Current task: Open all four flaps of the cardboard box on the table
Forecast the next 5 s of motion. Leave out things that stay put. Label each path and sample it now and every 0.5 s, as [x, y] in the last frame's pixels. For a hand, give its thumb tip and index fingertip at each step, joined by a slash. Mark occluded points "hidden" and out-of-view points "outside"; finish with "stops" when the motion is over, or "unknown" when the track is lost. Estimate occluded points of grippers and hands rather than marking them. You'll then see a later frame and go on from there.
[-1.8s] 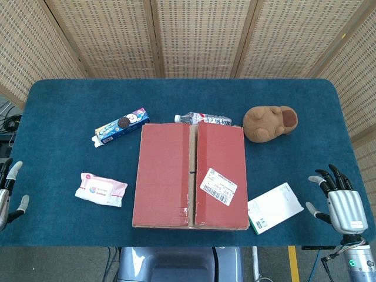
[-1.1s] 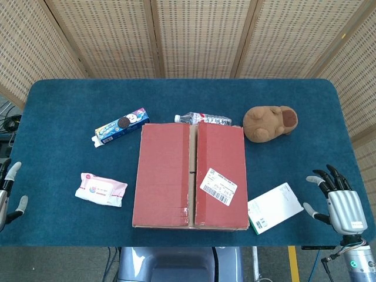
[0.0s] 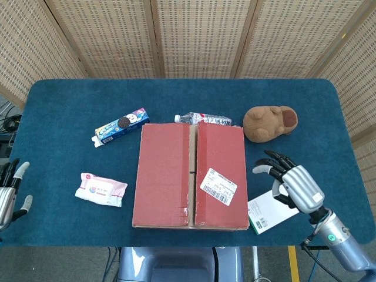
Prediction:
left hand: [30, 197]/[28, 163] [31, 196]/[29, 163] [30, 196]/[28, 163] [29, 196]/[27, 163] [29, 197]/[27, 164] [32, 197]/[30, 164] [34, 197]/[32, 164] [35, 196]/[33, 163] [35, 195]/[34, 162] [36, 194]/[36, 161] [37, 192]/[36, 159]
right hand: [276, 182]/[254, 171] [238, 184]/[214, 177] [221, 189]/[200, 183] [208, 193]/[189, 187] [206, 191]/[191, 186] [208, 186]/[198, 184] [222, 181]/[208, 174] [238, 172]/[223, 163] [257, 163]/[241, 155] [269, 159]/[254, 150] [281, 156]/[266, 147]

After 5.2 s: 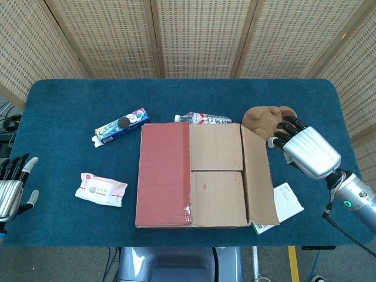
left hand: [36, 191]/[36, 158] [51, 179]/[60, 148] [78, 167]/[102, 143] [125, 165]/[152, 150] [169, 167]/[187, 165] [183, 173]/[198, 171] [184, 174]/[197, 174] [180, 171]/[192, 171] [170, 164]/[181, 164] [147, 156]/[159, 155] [113, 150]/[125, 146]
right hand: [286, 154]/[271, 146] [292, 158]/[270, 133] [300, 165]/[282, 137] [305, 173]/[290, 146] [308, 174]/[292, 146] [310, 175]/[295, 146] [310, 175]/[296, 146] [309, 173]/[295, 145] [308, 173]/[294, 144] [307, 172]/[292, 144] [303, 171]/[287, 144]

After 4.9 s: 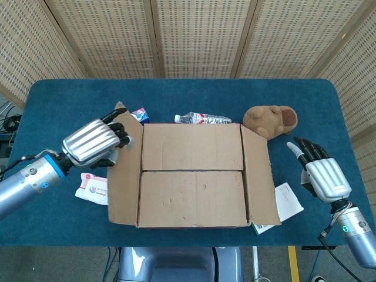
left hand: [117, 152]/[130, 147] [97, 144]/[108, 142] [125, 156]/[132, 123] [146, 164]/[151, 128] [155, 172]/[161, 136] [155, 172]/[162, 137] [157, 173]/[163, 138] [156, 168]/[163, 131] [148, 148]/[154, 107] [145, 122]/[150, 81] [143, 105]/[148, 65]
right hand: [304, 171]/[288, 143] [301, 172]/[286, 145] [292, 170]/[281, 142] [283, 173]/[276, 142] [284, 174]/[278, 143] [285, 175]/[278, 143] [286, 175]/[280, 143] stops

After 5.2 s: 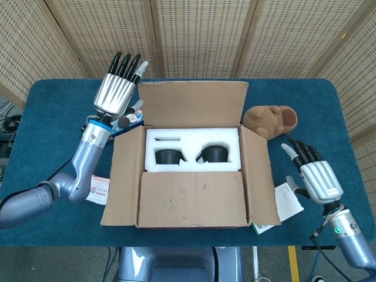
left hand: [142, 102]/[147, 62] [145, 110]/[153, 73] [155, 128]/[161, 106] [161, 152]/[163, 143] [164, 169]/[164, 161] [167, 179]/[166, 170] [170, 177]/[170, 169] [173, 178]/[177, 176] [171, 193]/[180, 196] [161, 222]/[174, 233] [150, 220]/[161, 224]

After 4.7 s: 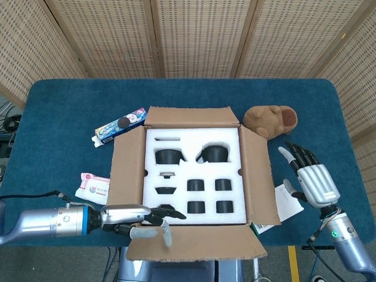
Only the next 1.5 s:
left hand: [156, 233]/[169, 246] [145, 211]/[156, 209] [112, 182]/[117, 166] [64, 175]/[62, 155]
right hand: [286, 180]/[280, 148] [288, 180]/[283, 147] [292, 177]/[288, 145] [296, 176]/[294, 144]

